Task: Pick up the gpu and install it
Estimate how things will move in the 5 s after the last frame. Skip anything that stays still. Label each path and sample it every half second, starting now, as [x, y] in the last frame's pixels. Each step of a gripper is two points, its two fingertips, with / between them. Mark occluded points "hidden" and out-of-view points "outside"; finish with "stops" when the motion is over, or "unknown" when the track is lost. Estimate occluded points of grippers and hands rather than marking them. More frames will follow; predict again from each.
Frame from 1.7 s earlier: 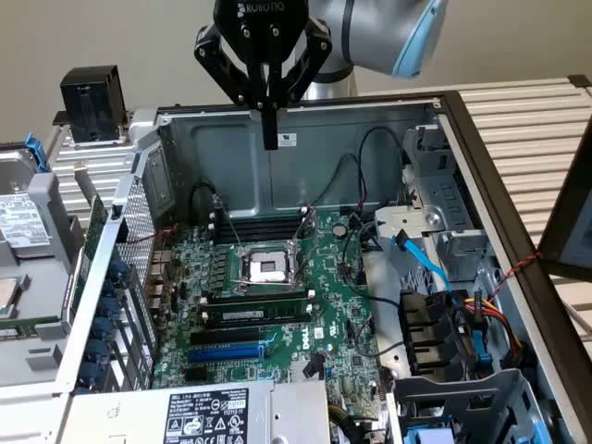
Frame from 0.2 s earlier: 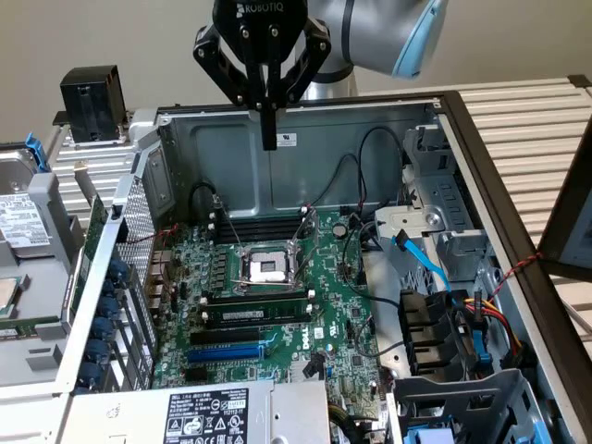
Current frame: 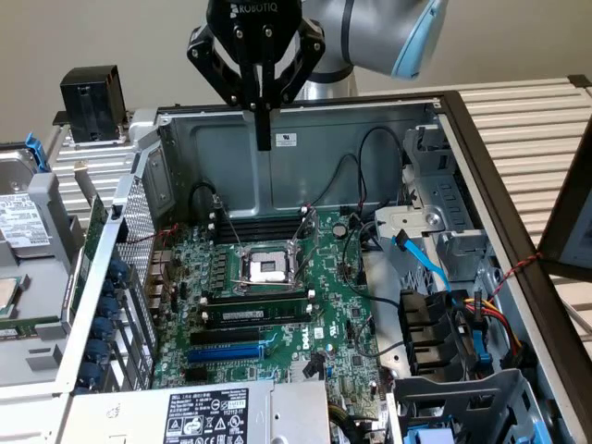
black two-finger gripper: [261, 150]/[268, 149] [237, 152]/[244, 151] [216, 153]/[224, 153] [198, 154]/[205, 154] [174, 157]/[181, 156] [148, 158]/[155, 158] [125, 160]/[133, 159] [103, 162]/[112, 161] [82, 163]/[90, 163] [60, 165]/[69, 165] [39, 167]/[47, 166]

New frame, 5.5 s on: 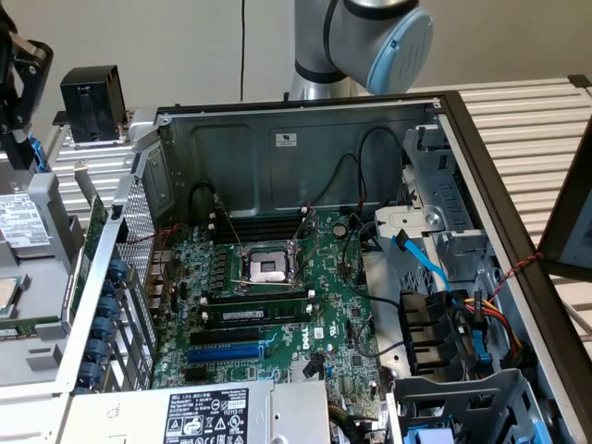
black two-finger gripper: [18, 168]/[26, 168] [16, 169]/[24, 169] [13, 169]/[21, 168] [10, 168]/[18, 167] [10, 168]/[18, 167] [9, 168]/[17, 167] [7, 168]/[16, 167] [5, 170]/[14, 169] [5, 172]/[13, 172] [3, 176]/[21, 175] [0, 181]/[31, 178]

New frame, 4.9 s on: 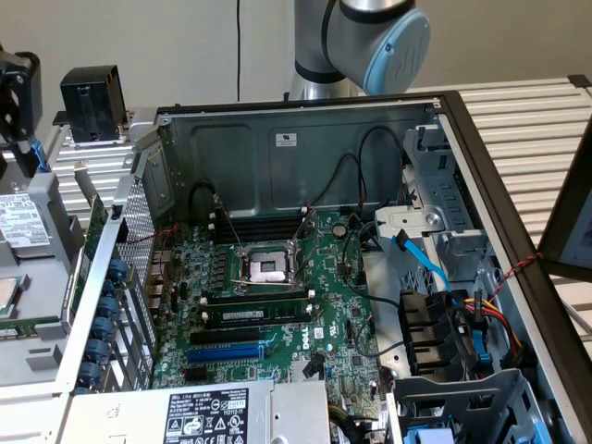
black two-finger gripper: [0, 179]/[31, 176] [0, 189]/[31, 186] [0, 199]/[32, 197] [0, 210]/[35, 207] [1, 221]/[38, 218] [4, 230]/[43, 227] [12, 237]/[50, 233] [20, 240]/[58, 235] [24, 242]/[63, 236] [25, 246]/[62, 240] [25, 249]/[62, 244]

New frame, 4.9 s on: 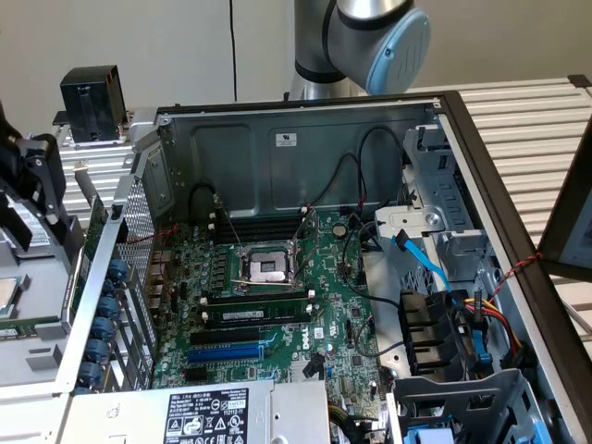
black two-finger gripper: [24, 249]/[61, 243] [27, 252]/[64, 246] [30, 254]/[66, 249] [32, 257]/[69, 251] [35, 261]/[72, 255] [39, 267]/[75, 260] [43, 272]/[79, 265] [49, 273]/[85, 265] [52, 273]/[87, 265] stops

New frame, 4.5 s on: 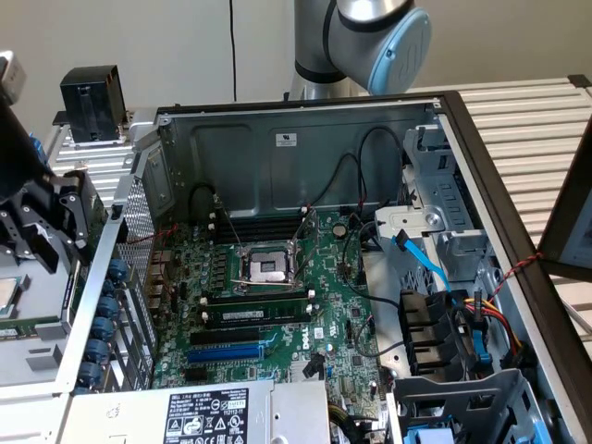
black two-finger gripper: [52, 272]/[87, 265] [54, 275]/[89, 268] [57, 279]/[90, 271] [59, 282]/[92, 274] [61, 285]/[93, 277] [64, 287]/[95, 278] [66, 288]/[95, 279] stops

